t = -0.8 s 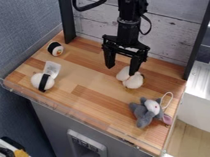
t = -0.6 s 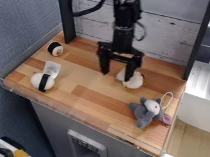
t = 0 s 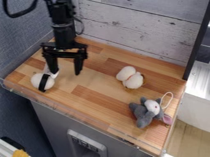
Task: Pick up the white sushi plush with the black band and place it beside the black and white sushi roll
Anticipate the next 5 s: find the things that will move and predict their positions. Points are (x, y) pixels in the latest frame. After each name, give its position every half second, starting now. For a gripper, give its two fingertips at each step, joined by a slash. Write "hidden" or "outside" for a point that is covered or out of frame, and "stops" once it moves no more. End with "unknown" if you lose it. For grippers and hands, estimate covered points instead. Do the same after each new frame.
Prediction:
white sushi plush with black band: (44, 80) (44, 80) (42, 80) (41, 81) (39, 80) (38, 78) (38, 67) (35, 41) (42, 22) (57, 28) (62, 48)
black robot gripper: (54, 73)/(77, 75) (38, 66)/(57, 69) (37, 71)/(55, 74) (37, 77)/(54, 79) (39, 76)/(50, 77) (42, 74)/(47, 75) (43, 63)/(49, 64) (41, 38)/(47, 39) (49, 21)/(55, 22) (63, 26)/(68, 27) (68, 44)/(73, 46)

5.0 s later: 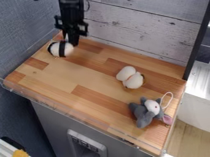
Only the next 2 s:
white sushi plush with black band: (62, 48) (62, 58) (60, 65) stops
black robot gripper: (68, 44)/(73, 46) (67, 55)/(72, 57) (59, 56)/(73, 60) (64, 36)/(81, 40) (67, 24)/(86, 28)

